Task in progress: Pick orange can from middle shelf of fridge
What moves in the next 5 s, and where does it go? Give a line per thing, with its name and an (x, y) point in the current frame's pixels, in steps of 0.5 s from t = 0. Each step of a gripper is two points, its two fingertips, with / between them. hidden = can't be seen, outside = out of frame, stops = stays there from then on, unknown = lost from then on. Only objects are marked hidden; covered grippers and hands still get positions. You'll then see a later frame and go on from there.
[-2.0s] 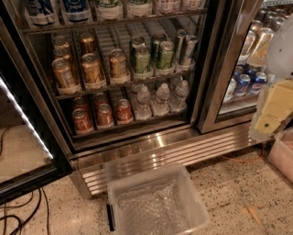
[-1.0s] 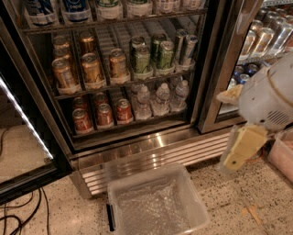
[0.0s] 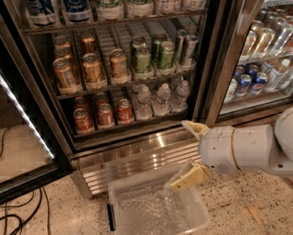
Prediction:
robot gripper with yellow fingers: (166, 187)/(182, 122) (155, 176)/(179, 115) (148, 166)/(177, 108) (139, 163)/(169, 105) (122, 158)/(155, 100) (106, 157)/(143, 98) (89, 158)/(130, 100) (78, 155)/(119, 99) (70, 147)/(113, 95) (65, 137)/(111, 89) (63, 133)/(110, 87)

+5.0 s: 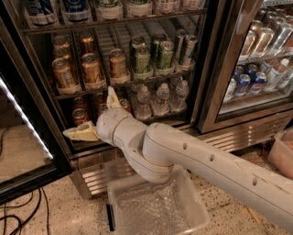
robot gripper with yellow fingers: (63, 133)/(110, 87) (62, 132)/(109, 89) (63, 123)/(101, 90) (67, 114)/(94, 91) (69, 108)/(91, 89) (65, 100)/(87, 84) (60, 93)/(78, 81) (58, 92)/(77, 79) (55, 91)/(77, 76) (56, 88)/(77, 74) (56, 85)/(77, 72)

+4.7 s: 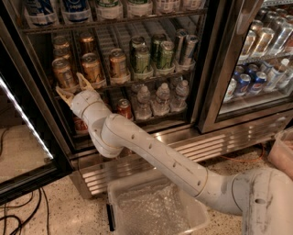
orange can: (65, 75) (65, 75) (65, 75) (65, 75) (65, 75) (64, 75) (64, 74) (62, 73) (58, 71) (62, 83) (66, 95)
orange can: (65, 61) (65, 61) (65, 61) (65, 61) (65, 61) (65, 61) (65, 61) (65, 63) (65, 67) (64, 71) (64, 74)
orange can: (64, 50) (64, 50) (64, 50) (64, 50) (64, 50) (64, 50) (64, 50) (64, 51) (64, 55) (64, 58) (65, 61)
robot gripper with yellow fingers: (57, 87)/(78, 73) (55, 83)/(76, 71) (54, 82)/(77, 69) (53, 81)/(77, 68) (53, 80)/(75, 68) (53, 80)/(74, 68) (52, 80)/(73, 66) (49, 79)/(71, 63) (45, 77)/(67, 60) (49, 91)/(72, 73) (53, 105)/(76, 85)

